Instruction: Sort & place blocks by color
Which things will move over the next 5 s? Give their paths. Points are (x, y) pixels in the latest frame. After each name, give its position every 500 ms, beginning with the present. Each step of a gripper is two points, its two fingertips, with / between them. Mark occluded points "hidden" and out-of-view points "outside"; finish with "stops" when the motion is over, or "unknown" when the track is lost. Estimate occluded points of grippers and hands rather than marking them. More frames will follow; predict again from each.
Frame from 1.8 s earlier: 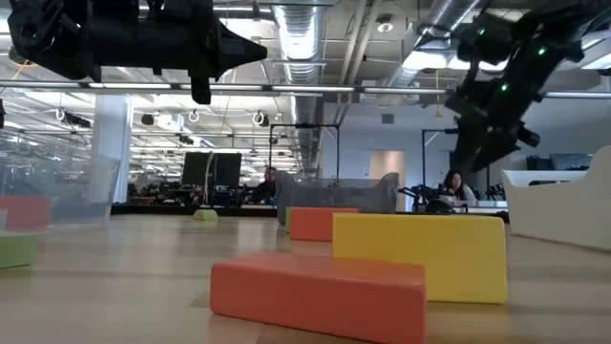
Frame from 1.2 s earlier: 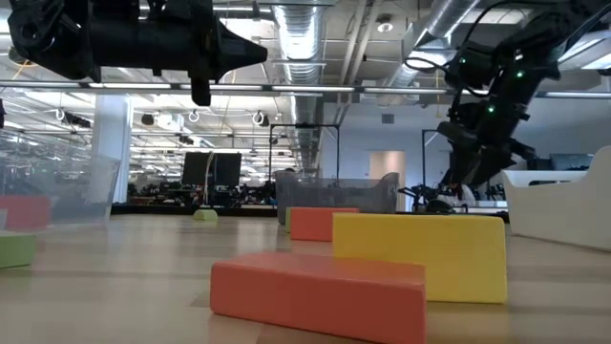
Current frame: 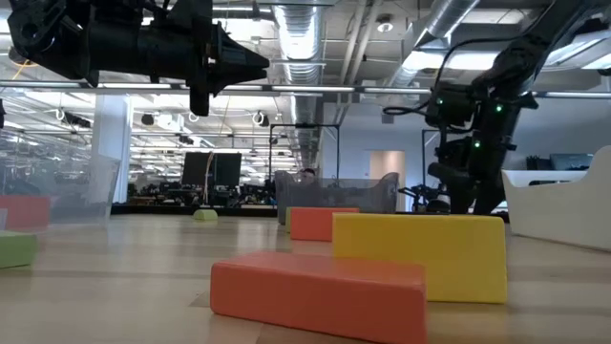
robot's left gripper: (265, 71)/(268, 64) (265, 76)/(267, 69) (265, 76)/(267, 69) (263, 78)/(266, 72) (263, 81)/(266, 74) (263, 87)/(266, 81) (263, 80)/(266, 74) stops
robot's right gripper: (451, 225)/(472, 225) (468, 228)/(480, 227) (457, 168)/(463, 171) (501, 111)/(500, 121) outside/(609, 154) outside outside (563, 124)/(564, 138) (454, 72)/(457, 92) (375, 105)/(381, 119) (327, 159)/(337, 170)

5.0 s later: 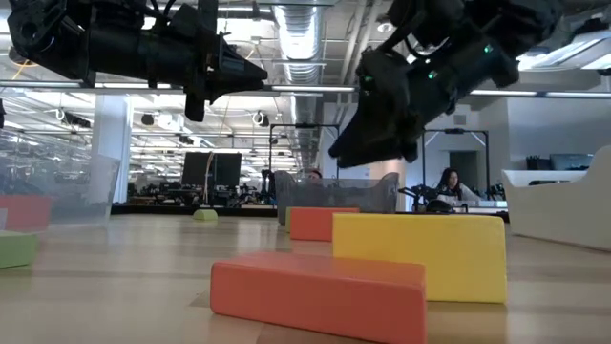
green block: (311, 221) (311, 221) (311, 221) (311, 221) (311, 221) (311, 210) (309, 162) (312, 146) (324, 152) (336, 162) (338, 188)
red rectangular block: (325, 225) (325, 225) (325, 225) (338, 225) (369, 226) (388, 226) stops
robot's right gripper: (327, 159)/(337, 170) (307, 195)/(321, 206) (318, 206)/(332, 213) (319, 205)/(333, 210) (310, 237)/(327, 237) (313, 222)/(321, 223) (308, 158)/(317, 163) (309, 145)/(318, 150) (321, 149)/(329, 158) (338, 167)/(346, 172) (339, 173)/(349, 177)

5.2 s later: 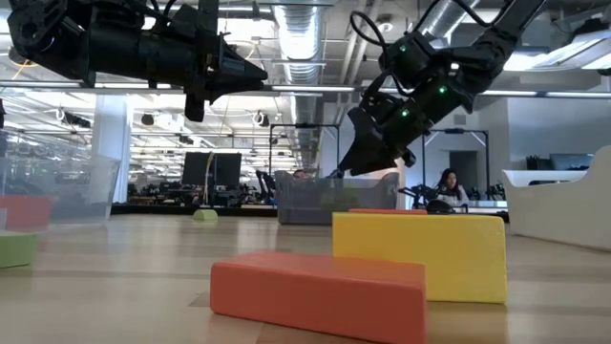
green block: (339, 199) (330, 212) stops
robot's right gripper: (337, 170)/(349, 175) (344, 160)/(357, 165) (391, 125)/(402, 129) (432, 153)/(442, 154) (442, 173)/(453, 176) (452, 180)/(464, 182) (452, 194)/(466, 195) (450, 220)/(464, 220) (454, 232)/(465, 230) (443, 207)/(448, 207) (404, 142)/(408, 148)

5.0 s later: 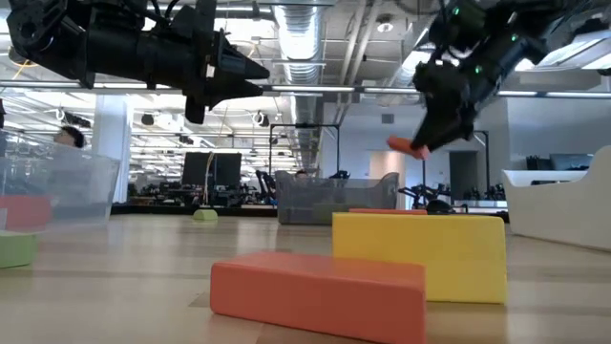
red rectangular block: (408, 147) (353, 77) (323, 68) (310, 75) (279, 92) (219, 99) (134, 99) (49, 99) (29, 148) (21, 209) (21, 213)
robot's left gripper: (262, 88)/(268, 73) (288, 73)/(295, 46) (313, 67)/(319, 36) (315, 57)/(317, 47) (303, 77)/(306, 69) (196, 102)/(200, 97) (164, 74)/(166, 66) (68, 87)/(70, 81) (67, 103)/(77, 90) (145, 15)/outside (162, 60)/(168, 47)
robot's right gripper: (408, 148)/(412, 153) (343, 50)/(343, 65) (318, 72)/(319, 86) (317, 66)/(317, 81) (327, 68)/(327, 99) (361, 60)/(357, 90) (363, 67)/(358, 93) (363, 65)/(358, 90) (359, 57)/(355, 83) (360, 59)/(356, 84) (359, 64)/(356, 87)

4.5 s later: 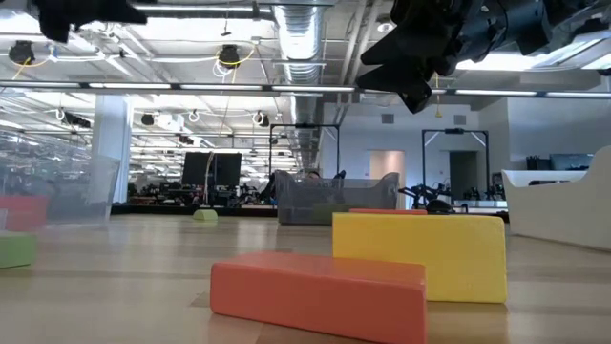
robot's left gripper: (146, 19)/(155, 2) (165, 59)/(171, 46) outside (214, 25)/(211, 8) (219, 23)/(217, 6) (223, 45)/(222, 30) (223, 56)/(223, 41) (223, 52)/(223, 36) (222, 43)/(222, 27) (222, 36)/(221, 19) (222, 29)/(216, 9)
robot's right gripper: (360, 60)/(356, 84) (359, 64)/(356, 87) (363, 69)/(359, 91) (363, 71)/(360, 92) (371, 88)/(367, 107) (431, 91)/(423, 107) (588, 37)/(547, 75) outside/(591, 48) outside outside outside

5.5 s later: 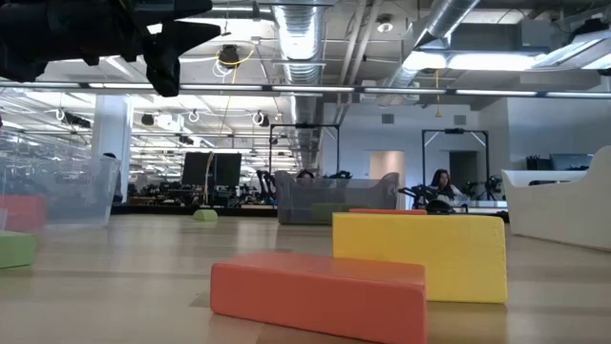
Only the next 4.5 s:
robot's left gripper: (219, 27)/(212, 6) (219, 28)/(213, 8) (220, 33)/(216, 14) (221, 34)/(217, 15) (221, 35)/(217, 16) (221, 34)/(216, 14) (221, 36)/(217, 17) stops
robot's right gripper: outside outside outside outside (609, 133)/outside (590, 162)/(600, 165) (589, 168)/(609, 173) (519, 74)/(529, 95) (424, 64)/(431, 83) (404, 176)/(415, 180)

